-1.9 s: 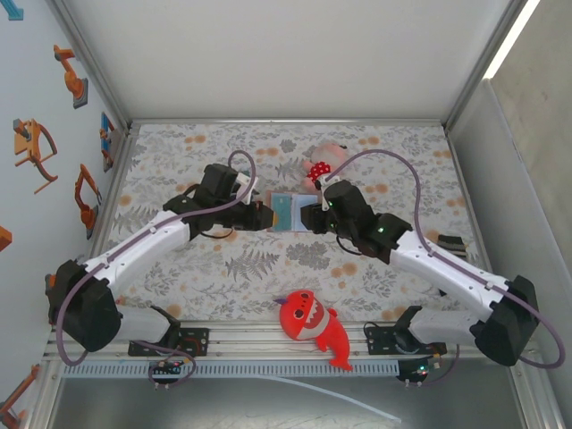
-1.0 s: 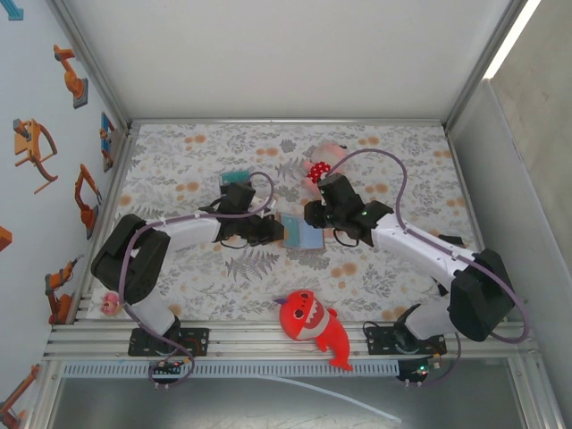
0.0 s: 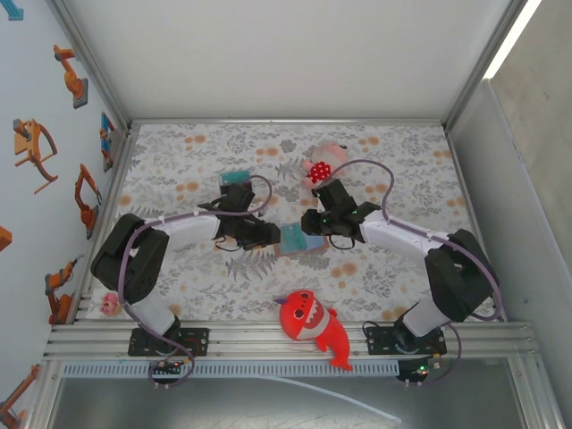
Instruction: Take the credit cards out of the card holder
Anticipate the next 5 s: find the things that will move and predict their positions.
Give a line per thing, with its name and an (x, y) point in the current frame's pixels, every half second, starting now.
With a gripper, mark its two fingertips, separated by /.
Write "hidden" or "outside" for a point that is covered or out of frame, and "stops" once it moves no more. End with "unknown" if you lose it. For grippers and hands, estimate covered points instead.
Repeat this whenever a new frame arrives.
first teal credit card: (293, 238) (293, 238) (293, 238) (293, 238) (293, 238) (293, 237) (295, 235) (296, 235) (297, 235) (301, 236) (314, 233)
robot's left gripper: (267, 244)/(279, 242) (269, 241)/(279, 241) (273, 241)/(280, 241) (274, 241)/(280, 241) (275, 240)/(279, 240) (275, 240)/(278, 240) (274, 241)/(278, 240) (273, 240)/(276, 240) (285, 230)/(288, 230) (288, 235)/(289, 235) (287, 234)/(288, 234)
robot's right gripper: (304, 224)/(309, 225) (299, 234)/(308, 234) (299, 232)/(306, 233) (300, 233)/(306, 235) (299, 235)/(303, 237) (300, 235)/(302, 236) (302, 233)/(302, 233) (304, 232)/(304, 232) (305, 233)/(305, 233) (309, 234)/(309, 234) (319, 231)/(319, 231)

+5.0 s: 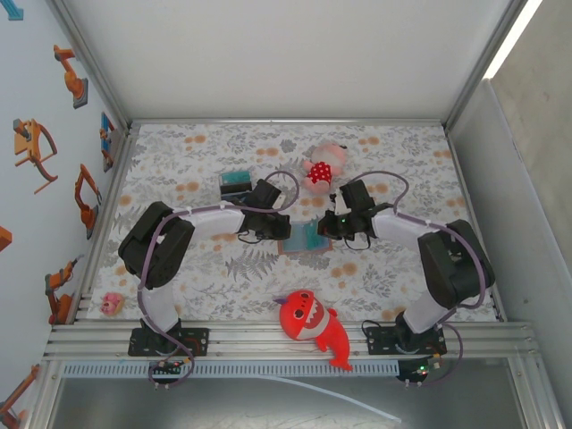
first teal credit card: (314, 233) (319, 228) (304, 233) (289, 239) (281, 242) (282, 240) (283, 226) (279, 213) (279, 209) (280, 212) (280, 216)
robot's left gripper: (287, 234)/(288, 234) (280, 223)/(285, 224) (254, 202)/(268, 207) (260, 210)/(270, 222) (266, 227)/(271, 239) (272, 238)/(272, 238) (270, 224)/(270, 225) (268, 214)/(268, 214) (263, 204)/(270, 217) (256, 192)/(266, 211) (269, 195)/(275, 209)
robot's right gripper: (318, 231)/(318, 231) (323, 226)/(323, 226) (296, 226)/(296, 226) (284, 231)/(284, 231) (282, 240)/(282, 240) (284, 238)/(284, 238) (300, 223)/(305, 217) (288, 215)/(290, 211) (287, 214)/(287, 214) (294, 219)/(294, 219) (293, 223)/(293, 223)

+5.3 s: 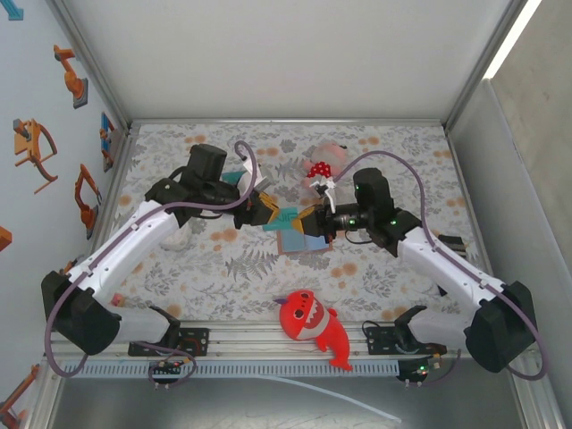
first teal credit card: (280, 219) (275, 210) (244, 184) (236, 174) (236, 175) (236, 174) stops
robot's left gripper: (276, 210)/(277, 214) (274, 206)/(274, 206) (241, 180)/(242, 181) (230, 169)/(230, 169) (233, 172)/(233, 172) (234, 170)/(234, 170) (237, 170)/(237, 170) (241, 170)/(242, 173) (237, 164)/(239, 168) (221, 164)/(241, 183) (200, 186)/(228, 193)
robot's right gripper: (292, 223)/(292, 223) (296, 222)/(302, 215) (315, 205)/(333, 196) (325, 202)/(349, 197) (330, 198)/(356, 195) (330, 198)/(356, 195) (330, 198)/(356, 195) (331, 198)/(356, 195) (329, 200)/(359, 197) (320, 216)/(343, 213) (299, 228)/(316, 223)

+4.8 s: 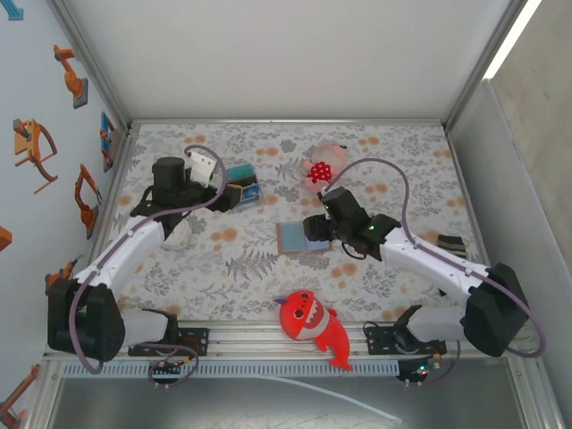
pink card holder with clear sleeves: (304, 237) (304, 237) (304, 237) (304, 237) (305, 237) (307, 236) (304, 236) (300, 240) (309, 236) (314, 231) (317, 228)
robot's left gripper: (214, 176)/(238, 190) (191, 195)/(220, 195) (183, 203)/(210, 194) (182, 204)/(209, 194) (182, 205)/(209, 195) (181, 204)/(208, 195) (186, 202)/(214, 195) (192, 197)/(221, 192) (191, 196)/(221, 191) (193, 195)/(223, 191) (195, 193)/(225, 189)
robot's right gripper: (309, 224)/(330, 220) (291, 232)/(303, 228) (286, 240)/(298, 235) (284, 244)/(299, 238) (282, 246)/(298, 239) (284, 244)/(296, 239) (285, 242)/(290, 240) (287, 245)/(292, 243) (294, 242)/(300, 239) (300, 234)/(307, 232) (311, 227)/(320, 224)

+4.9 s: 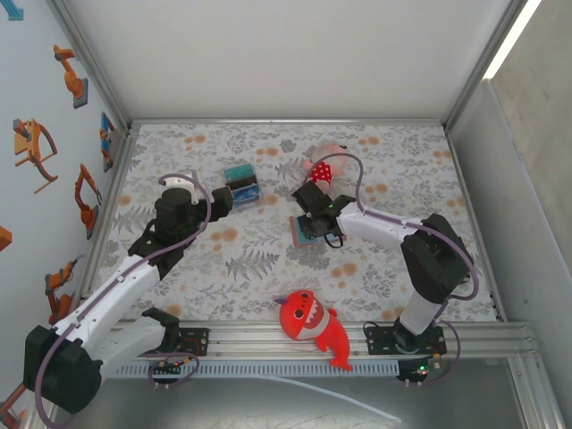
robot's left gripper: (194, 194)/(225, 190) (197, 191)/(228, 188) (209, 192)/(240, 192) (222, 200)/(253, 202) (243, 204)/(273, 209) (264, 213)/(291, 222) (268, 217)/(295, 228) (267, 220)/(293, 232) (267, 220)/(293, 233) stops
robot's right gripper: (308, 228)/(316, 225) (324, 227)/(333, 225) (337, 230)/(343, 229) (343, 230)/(348, 230) (328, 220)/(334, 221) (315, 231)/(320, 231) (314, 232)/(318, 232) (314, 232)/(317, 233) (311, 231)/(314, 232) stops

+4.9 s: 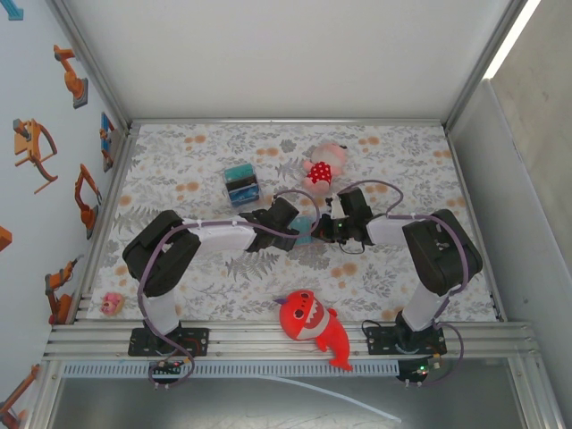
second teal credit card: (302, 230) (305, 230) (306, 230) (307, 230) (307, 230) (307, 230) (305, 230) (304, 229) (304, 228) (310, 227) (321, 226)
robot's left gripper: (263, 222)/(289, 236) (263, 222)/(289, 235) (262, 221)/(288, 235) (269, 208)/(296, 222) (271, 213)/(296, 227) (270, 214)/(296, 228) (270, 215)/(296, 229) (269, 215)/(295, 229) (268, 214)/(295, 228) stops
robot's right gripper: (310, 233)/(310, 233) (315, 233)/(315, 233) (317, 232)/(317, 232) (317, 232)/(317, 232) (317, 231)/(317, 231) (315, 230)/(318, 231) (312, 231)/(315, 233) (309, 230)/(311, 231) (310, 229)/(310, 229) (318, 228)/(318, 228) (327, 228)/(327, 228)

